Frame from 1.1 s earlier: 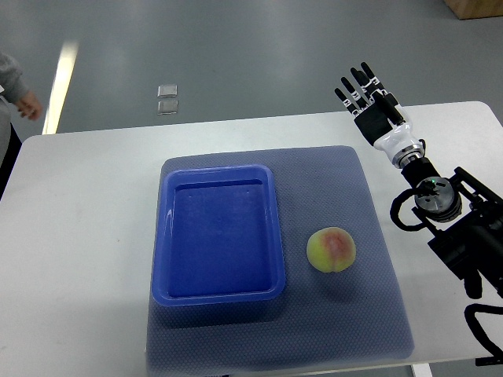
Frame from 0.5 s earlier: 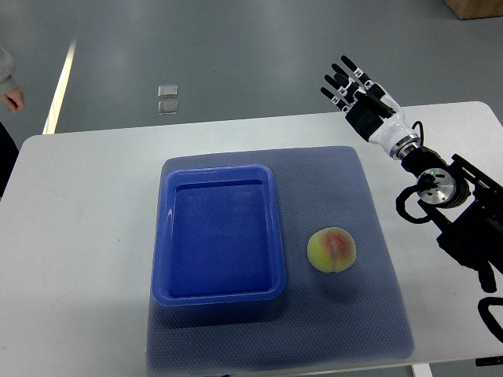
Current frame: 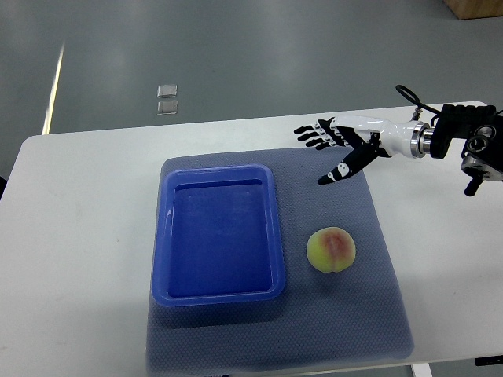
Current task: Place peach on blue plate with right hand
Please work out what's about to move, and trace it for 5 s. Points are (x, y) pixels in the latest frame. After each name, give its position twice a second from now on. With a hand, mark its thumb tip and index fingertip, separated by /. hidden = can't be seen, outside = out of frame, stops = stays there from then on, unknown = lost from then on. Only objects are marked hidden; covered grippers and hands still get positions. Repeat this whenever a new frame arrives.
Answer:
yellow-red peach: (331, 250) (331, 250) (331, 250) (331, 250) (329, 235) (322, 144) (254, 149) (207, 210) (206, 232) (202, 238) (202, 238)
right robot hand: (320, 182)/(296, 132) (354, 241)/(307, 198) (348, 261)/(307, 217) (343, 272)/(305, 225) (336, 257)/(305, 219) (330, 168)/(293, 129) (263, 173)/(226, 134) (214, 231)/(183, 196) (216, 234)/(185, 200) (246, 152)/(215, 101) (342, 58)/(321, 10)

